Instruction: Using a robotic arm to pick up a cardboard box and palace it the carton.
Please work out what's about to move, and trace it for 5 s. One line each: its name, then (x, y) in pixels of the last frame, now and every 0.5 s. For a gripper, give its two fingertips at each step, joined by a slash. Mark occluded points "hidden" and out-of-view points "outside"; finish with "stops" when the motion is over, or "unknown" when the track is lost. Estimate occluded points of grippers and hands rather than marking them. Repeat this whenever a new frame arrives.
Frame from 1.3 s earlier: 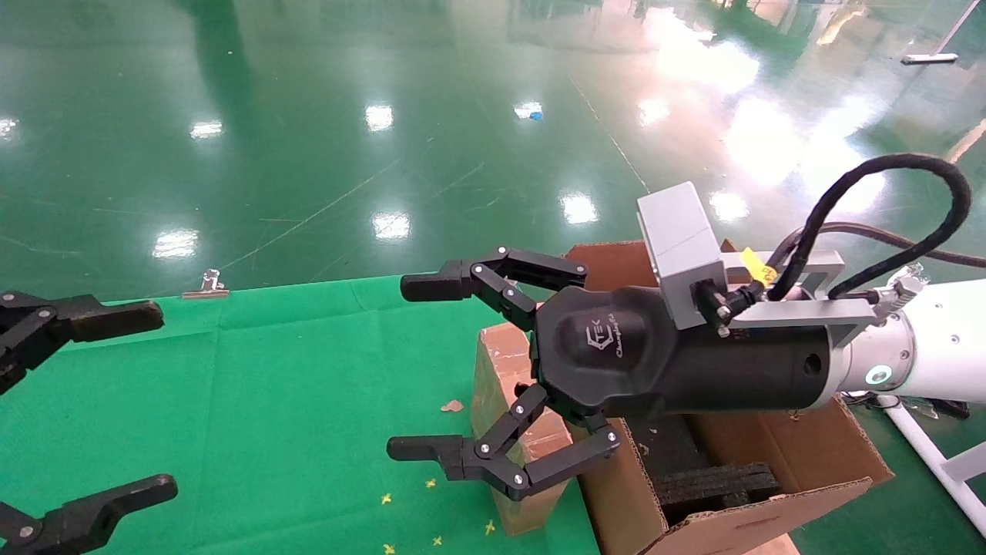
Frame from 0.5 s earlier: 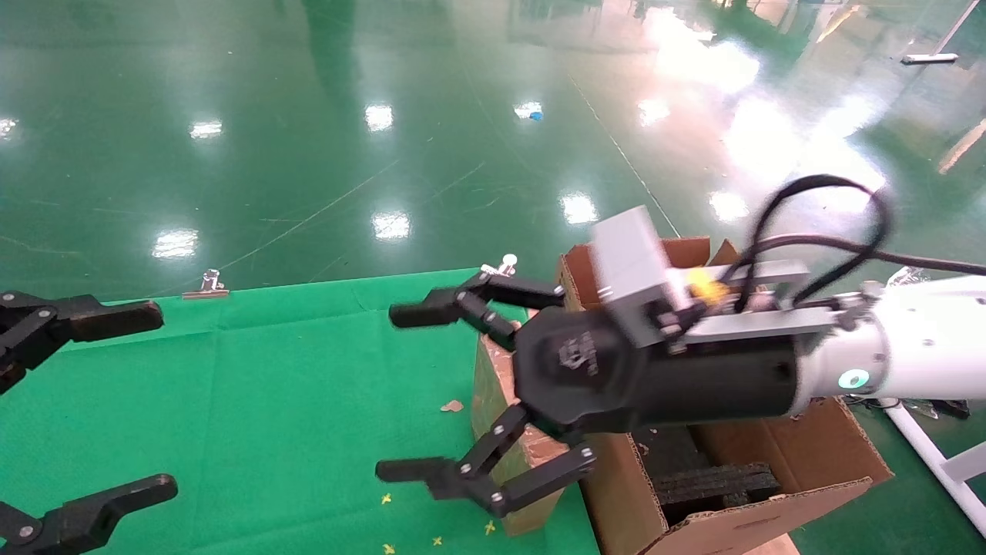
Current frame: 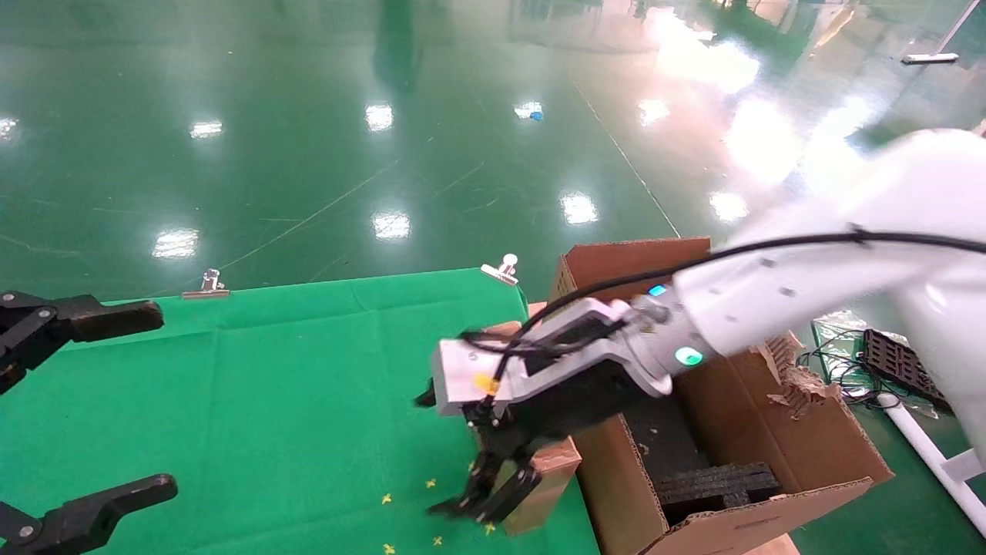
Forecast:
small brown cardboard box: (522, 427) (522, 427) (522, 427) (522, 427) (523, 427) (525, 427) (528, 406) (528, 301) (568, 207) (737, 198) (770, 329)
robot's left gripper: outside/(35, 390) outside/(35, 390) outside/(35, 390) outside/(35, 390) outside/(35, 390) outside/(35, 390) outside/(40, 392) (67, 527)/(60, 407) (84, 484)/(80, 434) (86, 463)/(85, 452) (86, 463)/(85, 452)
robot's right gripper: (433, 502)/(421, 414) (503, 412)/(480, 336) (542, 436)/(514, 364) (529, 409)/(538, 342) (508, 416)/(547, 372) (509, 434)/(549, 393) (523, 445)/(556, 409) (531, 419)/(549, 398) (590, 209)/(600, 203) (739, 245)/(750, 242) (774, 341)/(786, 339)

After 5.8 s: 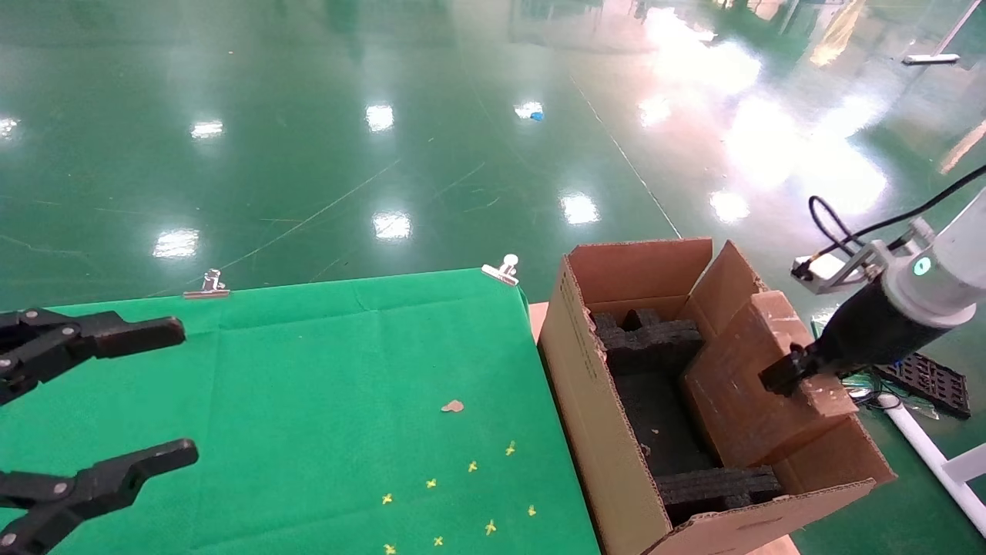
small brown cardboard box: (764, 382) (740, 395) (730, 395) (733, 398) (698, 424) stops
robot's left gripper: (77, 505)/(71, 419) (54, 547)/(48, 397) outside/(36, 390) stops
robot's right gripper: (773, 396)/(784, 394) (740, 407)/(748, 405) (734, 403)/(742, 401) (736, 410)/(753, 406) (721, 393)/(755, 384) (700, 265)/(746, 250) (671, 212)/(715, 192) (548, 273)/(580, 245) (459, 321)/(484, 279) (413, 368)/(430, 296) (409, 442)/(415, 321)

